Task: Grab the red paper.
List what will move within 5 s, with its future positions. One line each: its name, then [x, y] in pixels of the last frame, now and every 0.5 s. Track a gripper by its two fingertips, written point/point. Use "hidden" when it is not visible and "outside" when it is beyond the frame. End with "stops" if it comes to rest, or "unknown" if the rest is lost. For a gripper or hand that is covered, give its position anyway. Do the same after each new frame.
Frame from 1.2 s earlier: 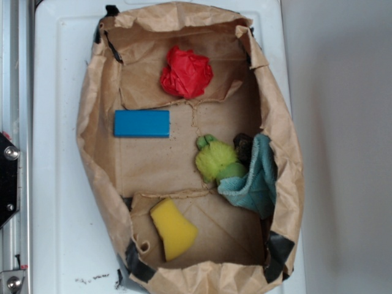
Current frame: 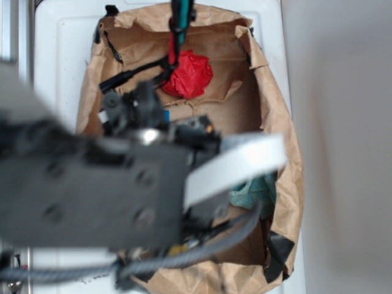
crumpled red paper: [186, 73] [186, 73] [186, 73] [186, 73] hidden hidden hidden hidden hidden hidden [167, 110]
black robot gripper: [141, 132]/[168, 230] [168, 95]/[197, 180] [187, 72]/[217, 148] [193, 67]/[222, 142] [187, 60]/[217, 132] [177, 53]/[210, 120] [171, 50]/[204, 111] [171, 52]/[201, 106] [175, 60]/[194, 97] [171, 77]/[184, 102] [163, 95]/[179, 122]

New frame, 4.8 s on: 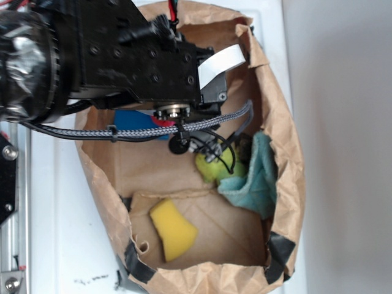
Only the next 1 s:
crumpled red paper: [168, 102] [169, 122] [181, 141]
black robot gripper: [164, 88]/[179, 114] [166, 106]/[181, 135] [182, 124]/[189, 157]

